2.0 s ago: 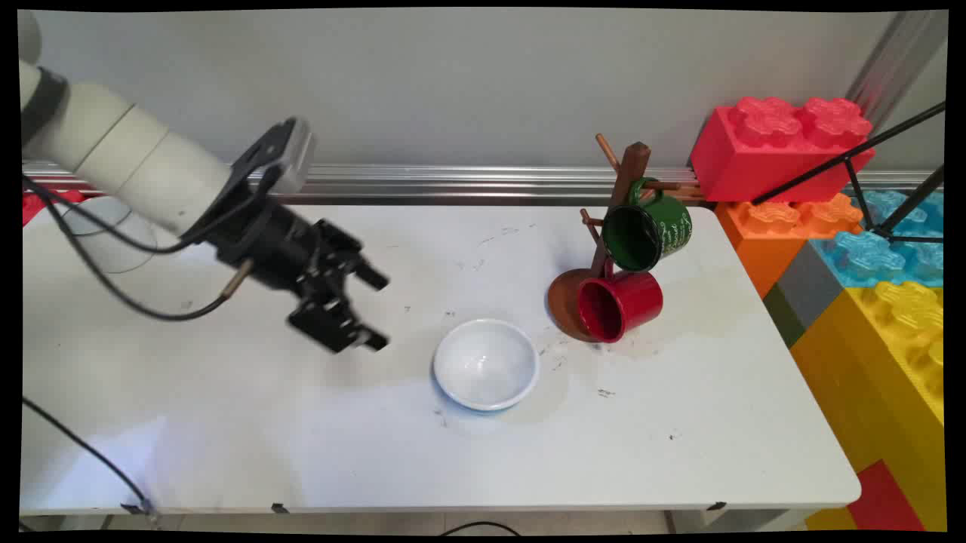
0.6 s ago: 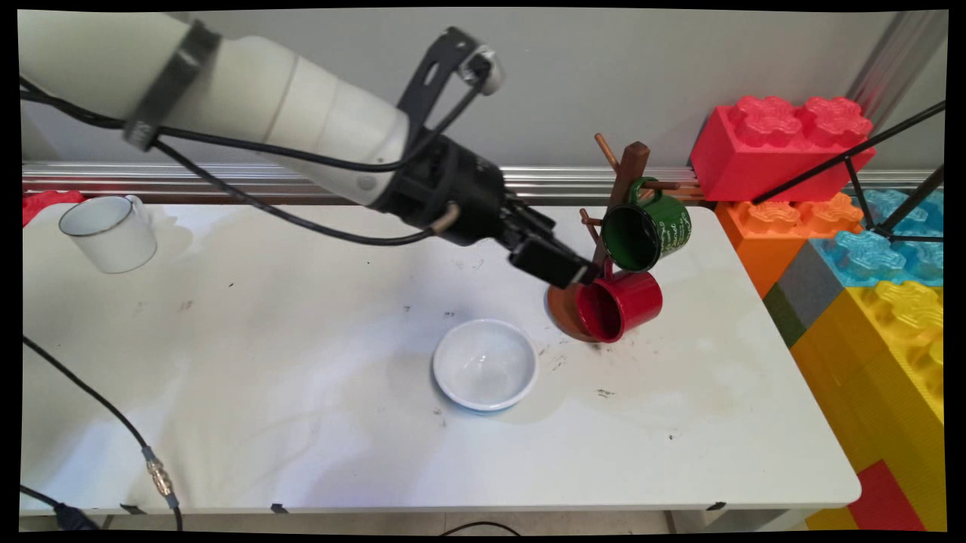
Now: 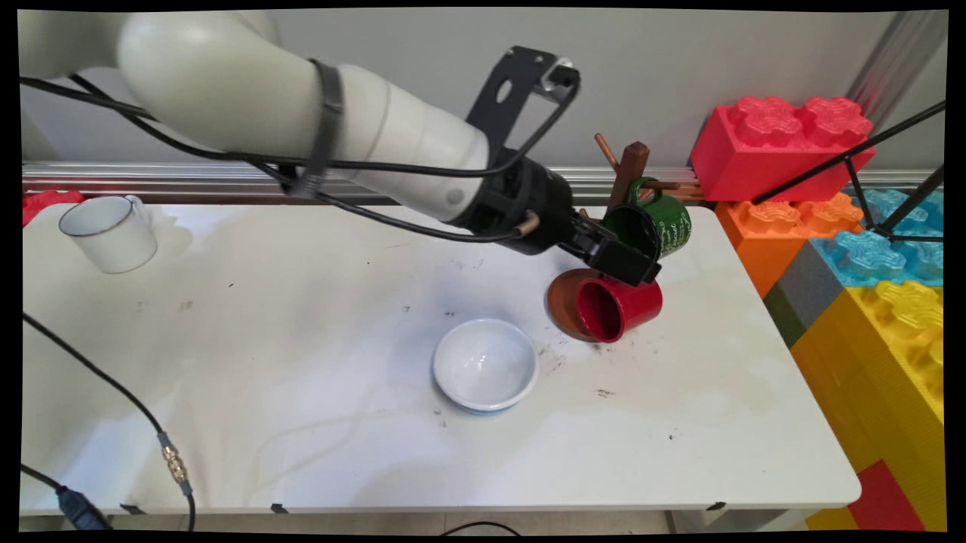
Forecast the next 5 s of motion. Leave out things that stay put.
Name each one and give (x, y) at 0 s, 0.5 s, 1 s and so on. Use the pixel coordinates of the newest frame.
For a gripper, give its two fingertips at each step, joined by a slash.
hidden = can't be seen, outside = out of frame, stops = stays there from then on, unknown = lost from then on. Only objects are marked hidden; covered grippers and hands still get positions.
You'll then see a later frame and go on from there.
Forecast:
green mug: (648, 232) (648, 232) (648, 232) (648, 232) (648, 232) (648, 232) (648, 232) (652, 231) (656, 232) (671, 238) (691, 246)
black two-finger gripper: (654, 276)/(649, 253) (681, 268)/(671, 244) (700, 265)/(684, 238) (713, 263)/(692, 233) (719, 258)/(697, 228) (714, 250)/(696, 225) (702, 243)/(691, 230) (693, 243)/(685, 232) (694, 243)/(686, 232) (709, 248)/(700, 238) (728, 256)/(719, 245)

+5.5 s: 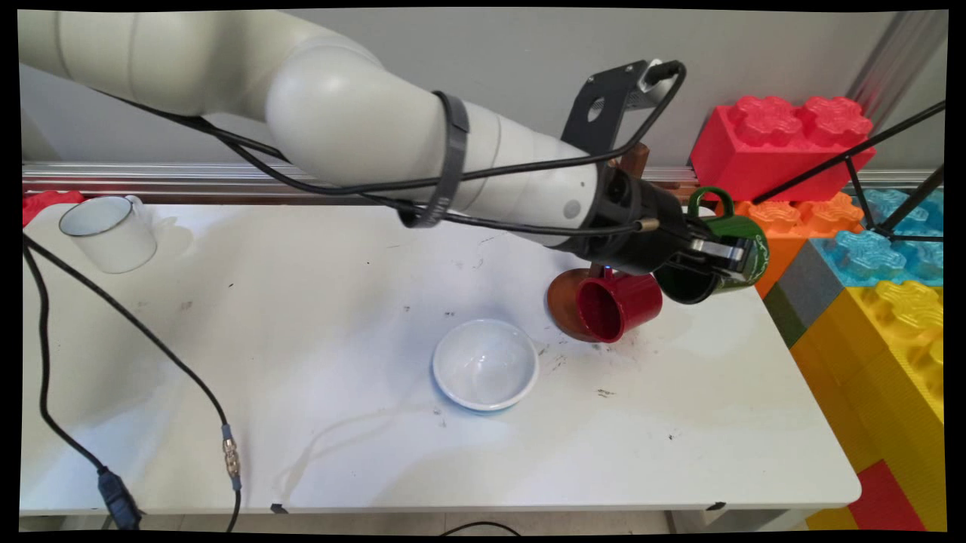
green mug: (712, 255) (658, 252) (604, 249) (536, 239) (464, 221) (420, 212) (401, 232) (406, 268) (420, 289) (426, 299) (428, 300)
black two-finger gripper: (749, 264)/(738, 253) (687, 267)/(679, 257) (625, 271)/(620, 260) (547, 267)/(546, 257) (466, 251)/(466, 241) (421, 242)/(421, 231) (409, 262)/(408, 250) (416, 295)/(415, 283) (429, 312)/(428, 300) (436, 320)/(435, 308) (439, 320)/(438, 306)

